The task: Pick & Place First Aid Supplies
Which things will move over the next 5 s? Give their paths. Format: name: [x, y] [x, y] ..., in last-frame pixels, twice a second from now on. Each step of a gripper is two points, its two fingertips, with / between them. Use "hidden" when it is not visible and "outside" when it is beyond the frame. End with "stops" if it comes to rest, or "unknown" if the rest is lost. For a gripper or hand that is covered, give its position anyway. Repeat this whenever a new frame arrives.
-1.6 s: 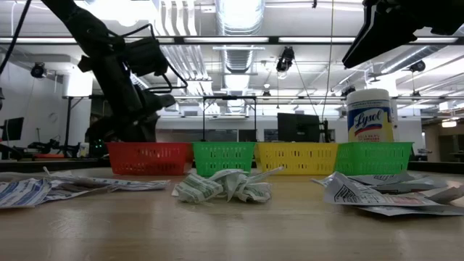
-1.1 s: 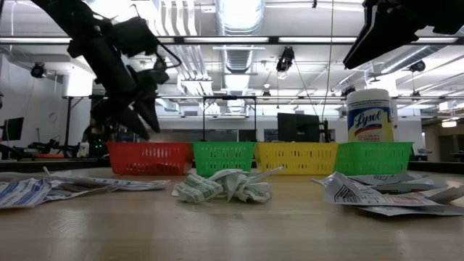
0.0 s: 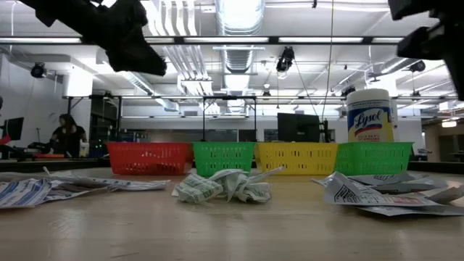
robot's left gripper: [163, 72]/[164, 65] [164, 64]/[164, 57] [165, 63]/[165, 56] [165, 63]/[164, 56] [165, 63]/[164, 56] [165, 63]/[164, 56] [165, 63]/[164, 56] [165, 63]/[164, 56] [165, 63]/[165, 56] [171, 61]/[172, 53] [203, 64]/[203, 54]
robot's right gripper: outside outside outside outside outside outside outside outside outside outside [389, 87]/[389, 87]

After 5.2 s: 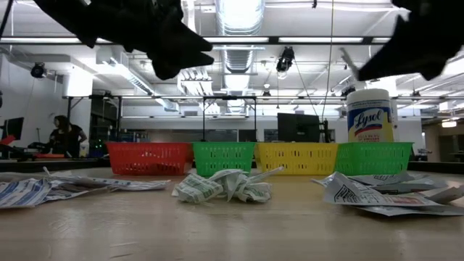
small white first aid packet: [351, 65] hidden hidden hidden hidden [238, 70] [211, 83] [174, 104] [165, 123] [162, 135] hidden
robot's left gripper: [213, 60]/[213, 49] [234, 47]/[232, 36] [251, 56]/[252, 46] [252, 56]/[254, 47] [252, 53]/[253, 48] [251, 59]/[251, 59] [214, 86]/[214, 86] [173, 111]/[173, 111] [167, 130]/[167, 130] [162, 140]/[162, 140] [158, 161]/[158, 161]
robot's right gripper: [354, 78]/[355, 78] [307, 71]/[307, 71] [285, 65]/[285, 65] [264, 47]/[265, 47] [260, 48]/[260, 48] [261, 49]/[261, 49] [267, 62]/[272, 58] [279, 66]/[281, 64] [331, 52]/[328, 56] [344, 57]/[342, 60] [344, 55]/[342, 59]

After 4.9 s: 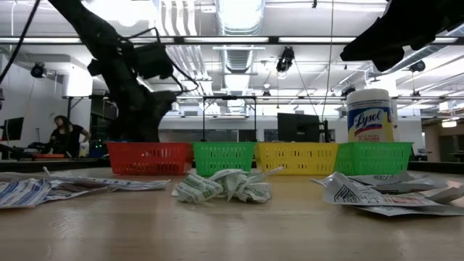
robot's left gripper: [157, 158]/[157, 158] [161, 159]/[162, 159] [156, 153]/[165, 147] [158, 113]/[166, 104] [158, 69]/[159, 58] [159, 62]/[156, 51] [153, 61]/[149, 49] stops
robot's right gripper: [344, 55]/[342, 58] [344, 55]/[342, 59] [346, 56]/[344, 60] [347, 56]/[344, 60] [386, 56]/[379, 62] outside outside outside outside outside outside

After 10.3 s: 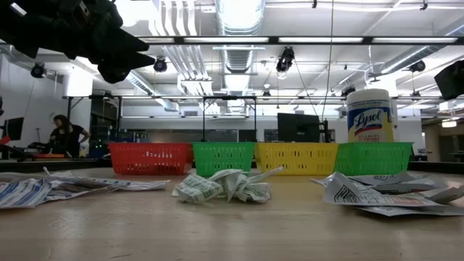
robot's right gripper: outside outside outside outside outside outside outside outside outside outside [412, 78]/[412, 78]

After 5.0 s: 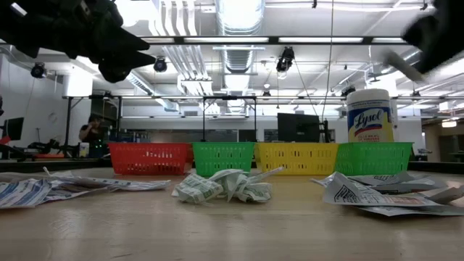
small white first aid packet: [405, 67] [309, 55] [238, 52] [214, 60] [206, 60] [203, 60] [196, 73] [185, 103] [167, 133] [163, 140] [162, 141]
robot's left gripper: [154, 59]/[150, 47] [168, 58]/[164, 46] [182, 45]/[177, 31] [196, 55]/[194, 44] [201, 59]/[200, 49] [200, 61]/[201, 55] [199, 66]/[199, 66] [183, 109]/[183, 109] [168, 133]/[168, 133] [165, 139]/[165, 139] [162, 142]/[162, 142]
robot's right gripper: [412, 78]/[412, 78] [304, 60]/[304, 60] [247, 60]/[247, 60] [227, 63]/[227, 63] [225, 65]/[225, 65] [218, 61]/[218, 61] [229, 77]/[230, 77] [280, 78]/[282, 75] [323, 55]/[324, 53] [374, 33]/[373, 34] [383, 29]/[381, 31]

